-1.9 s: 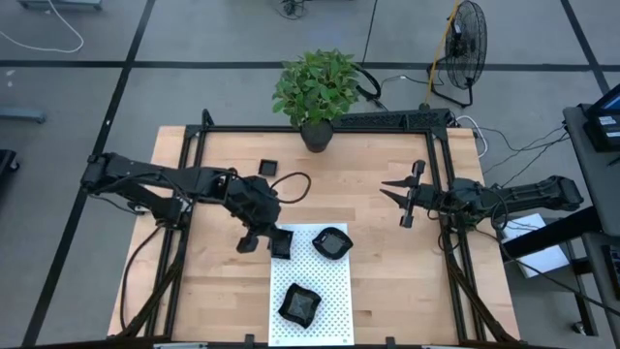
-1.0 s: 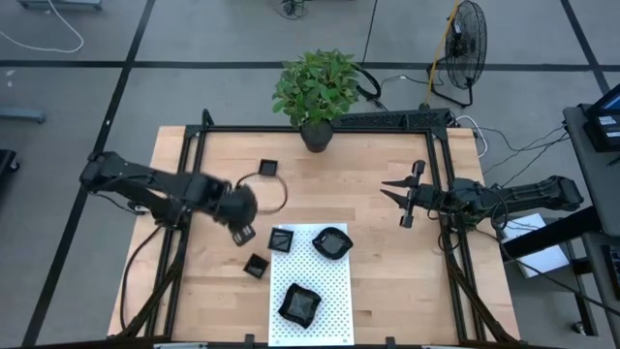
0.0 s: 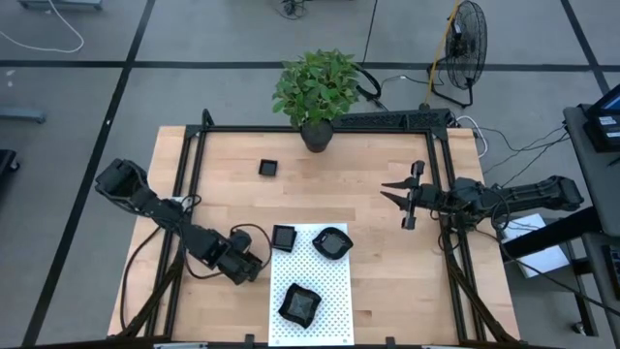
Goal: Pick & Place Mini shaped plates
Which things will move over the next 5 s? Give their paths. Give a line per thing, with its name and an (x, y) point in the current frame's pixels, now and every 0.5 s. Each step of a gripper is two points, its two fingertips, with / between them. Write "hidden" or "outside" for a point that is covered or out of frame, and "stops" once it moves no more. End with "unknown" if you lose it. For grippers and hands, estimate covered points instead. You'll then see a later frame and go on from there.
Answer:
small black square plate: (253, 269) (253, 271) (251, 250) (257, 240) (270, 240) (283, 241) (288, 242) stops
robot's left gripper: (243, 261)/(251, 266) (246, 267)/(246, 268) (237, 250)/(237, 250) (268, 217)/(268, 217) (281, 221)/(280, 222) (283, 230)/(283, 231) (287, 229)/(286, 234) (266, 180)/(268, 186) (249, 164)/(253, 165) (249, 162)/(259, 165) (256, 167)/(263, 169)

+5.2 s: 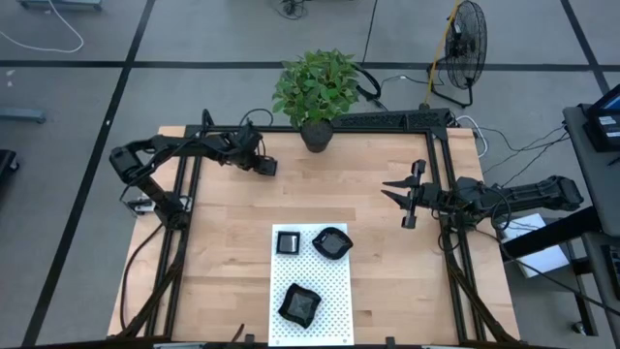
small black square plate: (267, 168) (266, 168) (275, 182) (282, 222) (287, 238) (286, 245) stops
robot's left gripper: (256, 165)/(262, 167) (261, 165)/(261, 165) (270, 156)/(270, 156) (281, 215)/(281, 215) (290, 229)/(290, 229) (288, 235)/(287, 236) (289, 225)/(288, 232) (258, 201)/(256, 210) (240, 208)/(238, 216) stops
robot's right gripper: (384, 187)/(385, 182) (384, 187)/(385, 182) (384, 187)/(385, 182) (384, 187)/(385, 182) (384, 187)/(385, 182) (384, 187)/(385, 182) (384, 187)/(385, 182) (395, 183)/(396, 178) (402, 187)/(402, 182) (398, 191)/(399, 186) (390, 202)/(390, 197)

